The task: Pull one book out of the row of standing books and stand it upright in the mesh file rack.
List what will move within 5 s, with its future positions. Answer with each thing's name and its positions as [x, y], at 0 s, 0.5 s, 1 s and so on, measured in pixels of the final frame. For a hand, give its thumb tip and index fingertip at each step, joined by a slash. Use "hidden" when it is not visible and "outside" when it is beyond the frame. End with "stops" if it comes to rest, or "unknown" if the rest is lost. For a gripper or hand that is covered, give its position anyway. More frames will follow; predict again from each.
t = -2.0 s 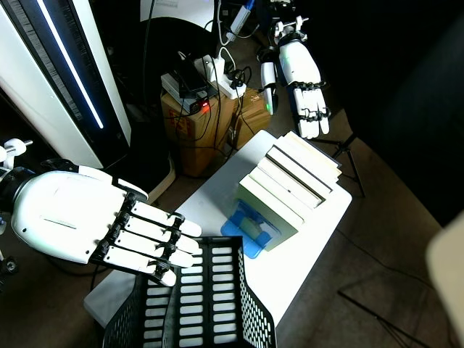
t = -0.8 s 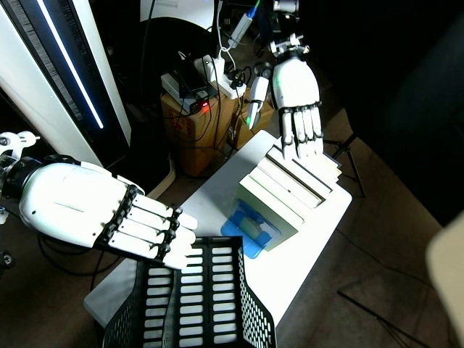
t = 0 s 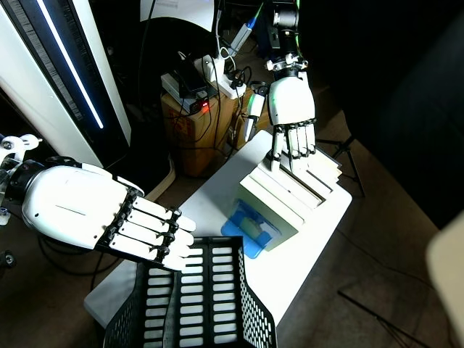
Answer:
grey hardcover book: [280, 193] [270, 186] [260, 179] [250, 172] stops
left robot hand: [144, 195]/[194, 226] [142, 196]/[192, 229] [140, 198]/[189, 232] [138, 199]/[186, 235] [156, 176]/[211, 185] [174, 153]/[235, 136] [196, 142]/[249, 114] [213, 144]/[254, 115] [217, 152]/[254, 132] [219, 155]/[255, 136] [221, 156]/[256, 136]
right robot hand: [246, 141]/[275, 170] [230, 129]/[257, 159] [214, 116]/[240, 148] [198, 104]/[223, 138] [237, 97]/[266, 123] [277, 89]/[310, 108] [293, 85]/[327, 102] stops

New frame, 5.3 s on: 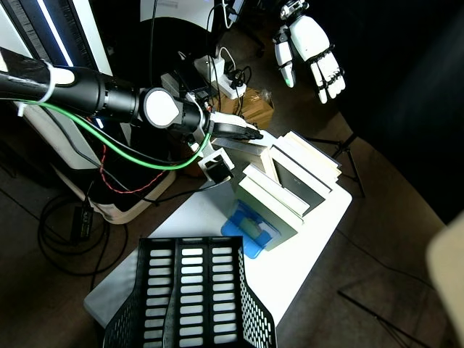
grey hardcover book: [249, 173] [249, 175] [247, 175] [246, 175] [245, 175] [247, 174] [249, 175] [249, 177] [248, 173] [244, 165] [242, 158]
left robot hand: [222, 157]/[256, 136] [222, 160]/[257, 141] [220, 160]/[255, 143] [217, 161]/[254, 145] [214, 160]/[251, 146] [215, 160]/[250, 146] [219, 162]/[250, 148] [224, 163]/[246, 154] [220, 159]/[244, 149] [213, 152]/[238, 142] [207, 145]/[233, 133]
right robot hand: [291, 86]/[324, 102] [294, 89]/[327, 105] [302, 89]/[336, 105] [310, 89]/[346, 104] [320, 87]/[357, 101] [323, 85]/[362, 98] [323, 84]/[363, 97] [323, 83]/[364, 96] [323, 83]/[363, 96] [322, 84]/[361, 97] [320, 84]/[359, 98]

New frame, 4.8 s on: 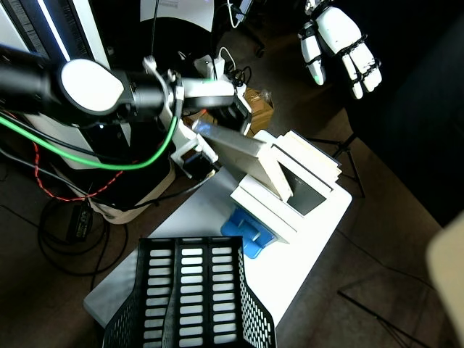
grey hardcover book: [243, 160] [238, 151] [232, 142] [225, 146] [216, 161] [197, 179] [189, 200] [197, 231] [211, 260] [227, 282] [238, 297]
left robot hand: [209, 146]/[235, 136] [203, 145]/[230, 128] [197, 137]/[226, 118] [191, 140]/[222, 120] [181, 151]/[216, 132] [164, 165]/[199, 145] [157, 188]/[195, 175] [166, 216]/[205, 207] [186, 240]/[222, 234] [206, 259]/[241, 255] [219, 275]/[255, 274]
right robot hand: [320, 84]/[359, 98] [319, 85]/[358, 99] [315, 89]/[353, 104] [310, 96]/[347, 113] [306, 104]/[342, 123] [304, 108]/[340, 128] stops

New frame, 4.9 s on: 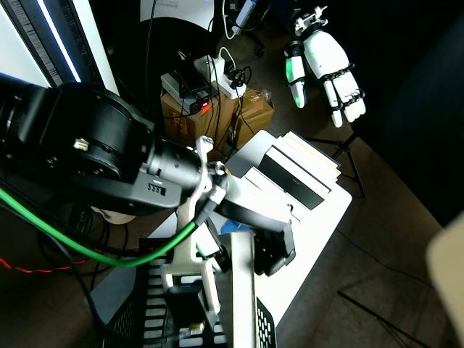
grey hardcover book: [239, 296] [236, 303] [236, 304] [240, 294] [243, 284] [244, 283] [242, 288] stops
left robot hand: [220, 270]/[254, 270] [215, 291]/[255, 292] [212, 305]/[259, 305] [212, 308]/[267, 305] [212, 312]/[276, 305] [204, 307]/[279, 295] [192, 278]/[276, 262] [194, 220]/[274, 205] [181, 186]/[267, 174] [156, 163]/[244, 165] [144, 154]/[226, 169]
right robot hand: [301, 107]/[339, 126] [299, 107]/[337, 126] [298, 108]/[336, 127] [298, 108]/[336, 128] [297, 109]/[335, 129] [296, 110]/[334, 129] [294, 109]/[332, 129] [289, 105]/[329, 123] [287, 99]/[329, 115] [276, 93]/[324, 109] [264, 92]/[313, 110]

